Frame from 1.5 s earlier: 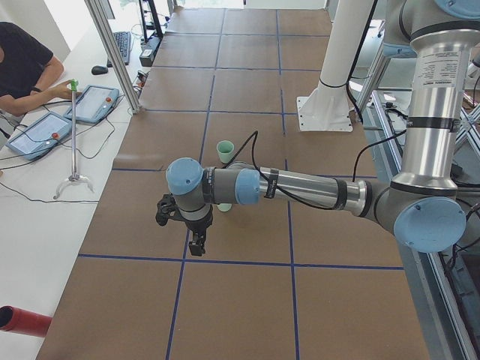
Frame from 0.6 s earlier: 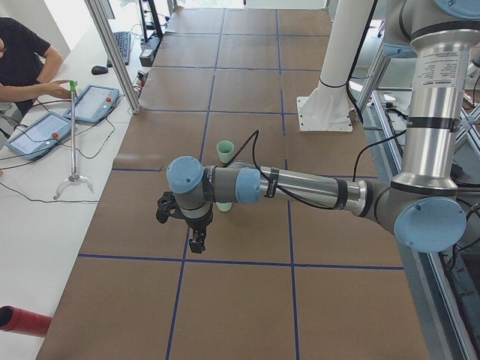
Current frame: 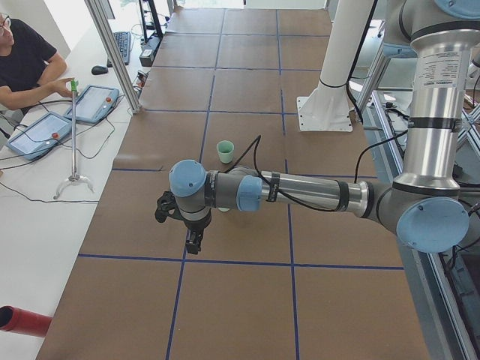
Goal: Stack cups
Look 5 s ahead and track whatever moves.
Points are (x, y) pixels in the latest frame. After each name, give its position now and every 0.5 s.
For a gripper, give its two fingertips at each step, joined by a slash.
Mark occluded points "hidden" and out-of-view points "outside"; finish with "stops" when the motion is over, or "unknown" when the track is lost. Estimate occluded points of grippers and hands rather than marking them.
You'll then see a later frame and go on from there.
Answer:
light green cup: (224, 200) (224, 200) (224, 200) (224, 200) (224, 200) (224, 199) (219, 176) (213, 153) (213, 141) (216, 141) (220, 140)
black robot gripper: (192, 253)/(194, 249) (199, 240)/(201, 236) (206, 228)/(208, 224) (213, 216)/(214, 211) (216, 217)/(217, 212) (219, 218)/(220, 212) (217, 189)/(219, 185) (216, 160)/(217, 157) (217, 146)/(218, 143) (221, 145)/(221, 142) (224, 145)/(225, 142)

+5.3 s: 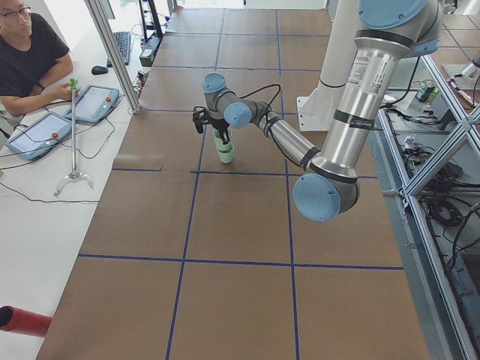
light green cup: (222, 139) (222, 142) (223, 145) stops
black robot gripper: (226, 144)/(227, 141) (225, 146)/(226, 143) (226, 148)/(226, 144) (226, 150)/(226, 145) (211, 195)/(212, 191) (194, 242)/(197, 238) (200, 268)/(202, 263) (206, 274)/(208, 269) (210, 270)/(212, 266) stops

